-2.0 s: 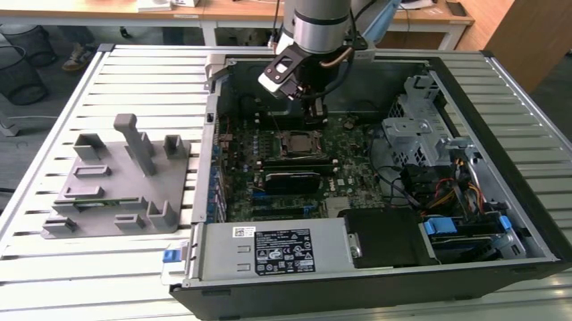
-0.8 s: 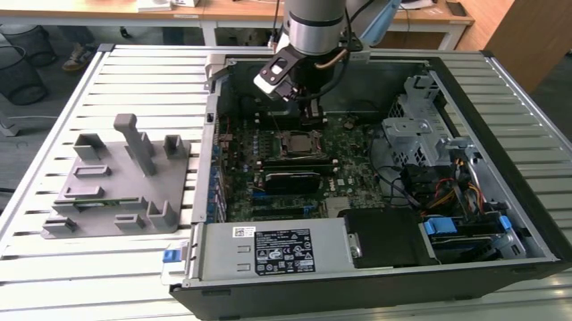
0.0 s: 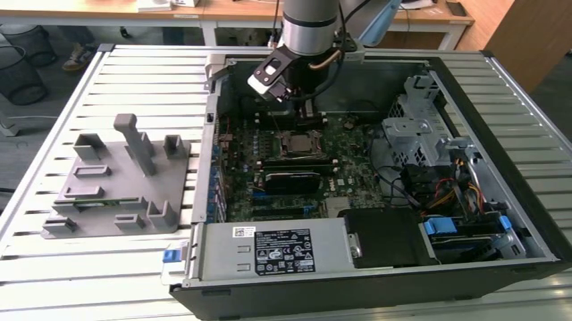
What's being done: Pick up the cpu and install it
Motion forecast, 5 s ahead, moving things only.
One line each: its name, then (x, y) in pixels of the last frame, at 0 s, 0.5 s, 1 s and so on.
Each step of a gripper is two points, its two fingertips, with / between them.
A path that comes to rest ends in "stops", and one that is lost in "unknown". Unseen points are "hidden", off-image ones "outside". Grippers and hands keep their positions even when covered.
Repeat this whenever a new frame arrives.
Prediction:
metal CPU socket retention lever: (307, 123) (306, 123) (305, 123) (304, 124) (303, 125) (302, 126) (301, 128) (300, 129) (299, 131) stops
gripper: (300, 135)/(299, 135) (297, 135)/(297, 135) (297, 135)/(297, 135) (294, 136)/(294, 135) (293, 137)/(293, 137) (292, 139)/(292, 139) (290, 141)/(290, 141) (289, 143)/(289, 143) (288, 146)/(288, 146) stops

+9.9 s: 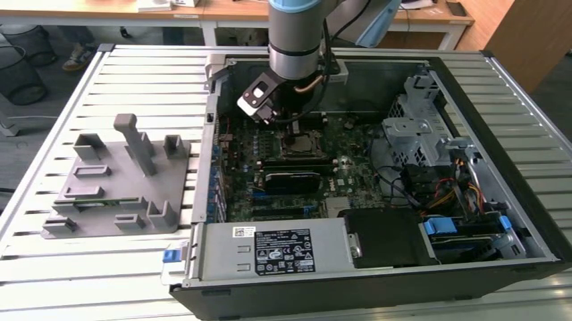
gripper: (289, 146)/(289, 146) (290, 147)/(290, 146) (294, 147)/(293, 147) (294, 146)/(294, 145) (294, 143)/(294, 143) (295, 144)/(295, 143) (297, 144)/(297, 143) (302, 144)/(302, 143) (306, 143)/(306, 143) stops

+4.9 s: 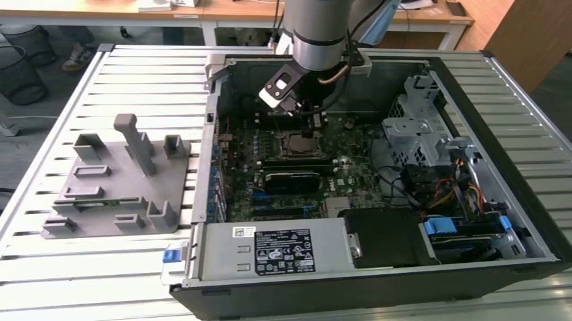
gripper: (306, 140)/(306, 140) (307, 134)/(307, 134) (309, 126)/(309, 126) (310, 118)/(310, 117) stops

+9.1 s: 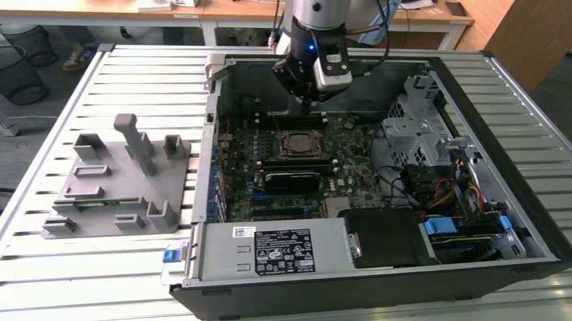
gripper: (305, 117)/(305, 117) (305, 117)/(305, 117) (305, 117)/(304, 117) (305, 117)/(304, 117) (304, 118)/(304, 118) (298, 118)/(298, 118) (291, 121)/(291, 121) (280, 124)/(280, 124) (275, 125)/(274, 125) (272, 125)/(272, 125) (269, 125)/(269, 125)

